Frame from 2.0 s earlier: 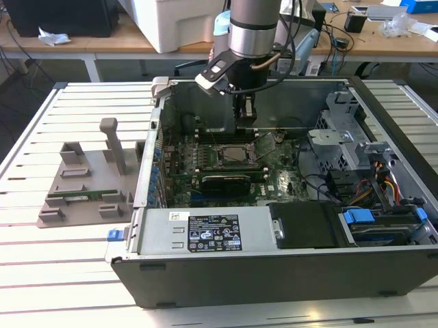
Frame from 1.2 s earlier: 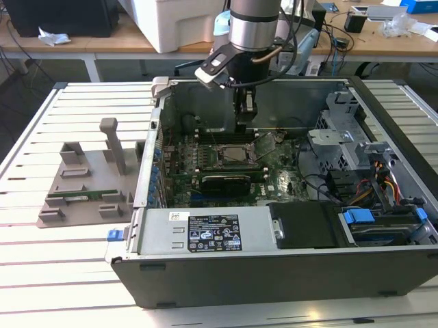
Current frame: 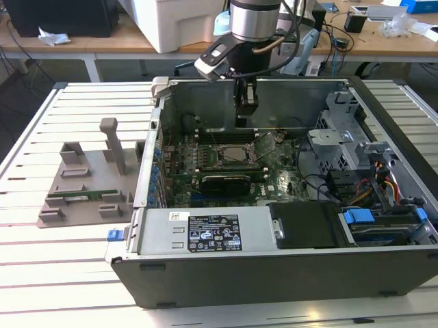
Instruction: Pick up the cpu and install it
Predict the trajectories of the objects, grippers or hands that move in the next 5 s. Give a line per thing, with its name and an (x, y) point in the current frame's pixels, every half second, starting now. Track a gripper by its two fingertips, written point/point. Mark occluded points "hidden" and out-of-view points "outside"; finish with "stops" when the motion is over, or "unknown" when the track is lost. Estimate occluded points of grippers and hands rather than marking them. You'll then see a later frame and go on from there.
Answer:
black robot gripper: (241, 127)/(241, 124) (241, 124)/(241, 121) (242, 121)/(242, 118) (242, 118)/(242, 115) (243, 115)/(243, 112) (251, 115)/(250, 112) (258, 115)/(258, 112) (266, 115)/(265, 112) (272, 116)/(271, 113) (277, 118)/(276, 115) (280, 120)/(280, 118)

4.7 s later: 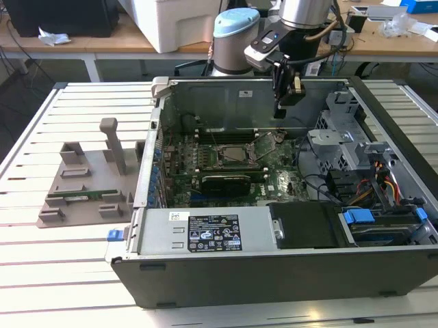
metal CPU socket load plate: (264, 146) (264, 146) (264, 146) (264, 146) (264, 146) (264, 146) (264, 146) (263, 146) (258, 144) (254, 143) (253, 143)
black robot gripper: (279, 118)/(279, 115) (281, 122)/(280, 119) (282, 126)/(281, 123) (281, 131)/(281, 128) (281, 134)/(280, 131) (281, 137)/(280, 134) (282, 138)/(282, 136) (281, 140)/(280, 138) (277, 141)/(276, 138) (273, 141)/(272, 139) (270, 141)/(269, 139)

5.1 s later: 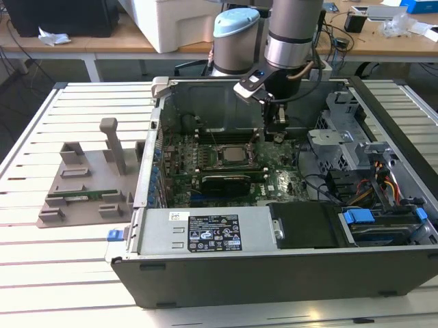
metal CPU socket load plate: (253, 143) (252, 143) (250, 143) (243, 149) (235, 154) stops
black robot gripper: (269, 141)/(268, 139) (266, 141)/(265, 139) (263, 141)/(262, 139) (259, 141)/(258, 139) (255, 141)/(255, 139) (252, 142)/(251, 140) (248, 143)/(248, 140) (244, 145)/(244, 142) (240, 147)/(240, 144) (236, 149)/(236, 147) (232, 151)/(232, 149)

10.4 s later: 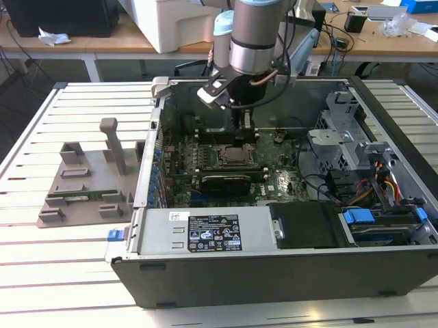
black robot gripper: (238, 147)/(238, 144) (239, 143)/(239, 141) (239, 140)/(239, 137) (240, 136)/(239, 133) (240, 134)/(240, 131) (242, 134)/(240, 132) stops

